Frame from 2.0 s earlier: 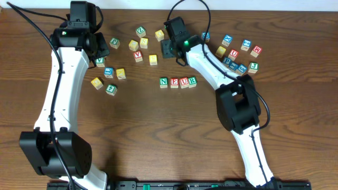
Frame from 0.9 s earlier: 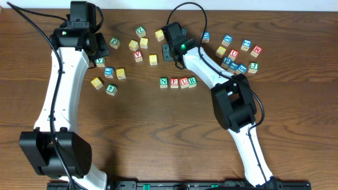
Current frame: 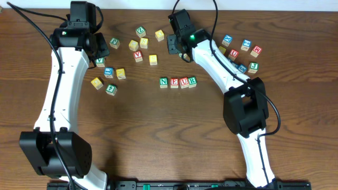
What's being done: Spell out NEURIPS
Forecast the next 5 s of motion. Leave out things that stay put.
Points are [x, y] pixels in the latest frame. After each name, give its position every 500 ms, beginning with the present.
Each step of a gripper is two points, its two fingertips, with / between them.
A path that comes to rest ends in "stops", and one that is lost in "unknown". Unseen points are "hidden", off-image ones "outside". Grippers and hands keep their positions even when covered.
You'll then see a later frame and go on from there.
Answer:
robot's right gripper: [173, 44]/[181, 43] [181, 49]/[181, 49] [181, 53]/[181, 53] [181, 54]/[181, 54] [175, 63]/[175, 63] [168, 58]/[176, 54] [171, 58]/[183, 48] [173, 62]/[183, 52] [177, 60]/[182, 55] [183, 60]/[188, 57] [187, 58]/[191, 56]

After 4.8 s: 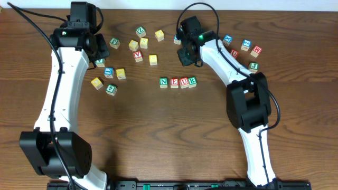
red I block: hidden hidden [212, 64] [209, 69] hidden hidden [198, 77] stops
robot's left gripper: [87, 53]/[101, 49] [87, 53]/[101, 50] [87, 53]/[100, 49] [87, 53]/[100, 49] [87, 53]/[100, 49] [87, 53]/[100, 49] [87, 52]/[100, 48] [87, 48]/[100, 44] stops
robot's right gripper: [185, 59]/[189, 57] [197, 56]/[202, 55] [209, 64]/[214, 63] [206, 69]/[211, 68] [198, 76]/[205, 75] [195, 78]/[202, 76] [204, 53]/[213, 52] [221, 46]/[232, 47] [221, 53]/[230, 55] [221, 57]/[230, 58] [223, 56]/[232, 58]

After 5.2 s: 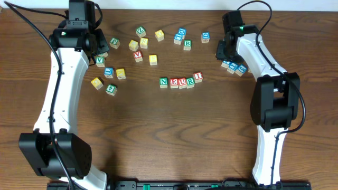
blue P block: [226, 62] [225, 63] [221, 66] [213, 72] [207, 75] [204, 77] stops
robot's right gripper: [223, 56]/[232, 58] [223, 59]/[231, 60] [220, 62]/[224, 62] [210, 71]/[215, 70] [203, 73]/[208, 72] [200, 76]/[207, 75] [201, 65]/[208, 64] [216, 49]/[226, 49] [224, 47]/[236, 48] [222, 47]/[234, 47] [195, 42]/[209, 41]

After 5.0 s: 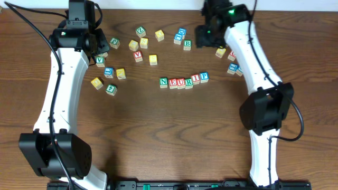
robot's left gripper: [88, 46]/[101, 42] [113, 43]/[125, 39] [140, 50]/[152, 47] [150, 58]/[161, 56] [151, 60]/[161, 58] [153, 60]/[160, 59] [157, 59]/[164, 58] [180, 65]/[187, 65] [208, 61]/[215, 61] [219, 69]/[226, 69] [213, 76]/[220, 76]
robot's right gripper: [195, 42]/[209, 41] [193, 41]/[210, 40] [217, 45]/[236, 46] [218, 48]/[238, 49] [218, 48]/[239, 49] [218, 48]/[239, 49] [220, 48]/[242, 48] [224, 45]/[246, 45] [239, 44]/[262, 47] stops

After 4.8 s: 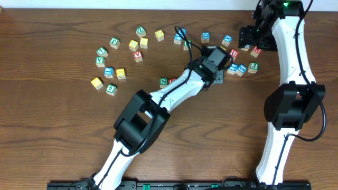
red E block: [173, 83] [170, 83] [167, 83] [166, 83] hidden hidden [165, 83] stops
robot's left gripper: [215, 74]/[222, 74] [210, 78]/[217, 78] [206, 79]/[213, 78] [205, 79]/[215, 78] [201, 75]/[211, 74] [151, 43]/[164, 41] [82, 47]/[98, 44] [43, 55]/[67, 47] [64, 59]/[82, 53] [106, 58]/[110, 57] [120, 65]/[121, 65]
robot's right gripper: [240, 46]/[263, 49] [240, 46]/[263, 49] [240, 46]/[263, 49] [240, 46]/[263, 49] [240, 46]/[263, 49] [240, 45]/[263, 48] [236, 46]/[259, 48] [226, 47]/[249, 48] [219, 59]/[232, 58] [222, 73]/[222, 73] [215, 79]/[215, 79]

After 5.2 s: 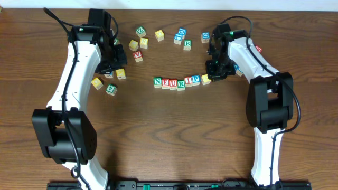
blue P block: [196, 80] [194, 80] [193, 80] [191, 80] [190, 80] [189, 80] [189, 80] hidden hidden hidden hidden
yellow S block: [206, 79] [202, 80] [200, 80] [199, 80] stops
robot's left gripper: [121, 65]/[122, 65] [122, 71]/[122, 71] [137, 80]/[138, 80] [141, 82]/[142, 82] [146, 84]/[147, 84] [146, 83]/[146, 83] [109, 47]/[110, 47] [83, 47]/[84, 46] [84, 48]/[85, 47] stops
robot's right gripper: [213, 80]/[213, 80] [206, 81]/[206, 81] [206, 80]/[206, 80] [205, 79]/[205, 79] [202, 79]/[202, 79] [202, 79]/[202, 79] [202, 72]/[203, 72] [183, 91]/[183, 91] [175, 95]/[175, 95] [174, 89]/[174, 89] [175, 89]/[175, 89]

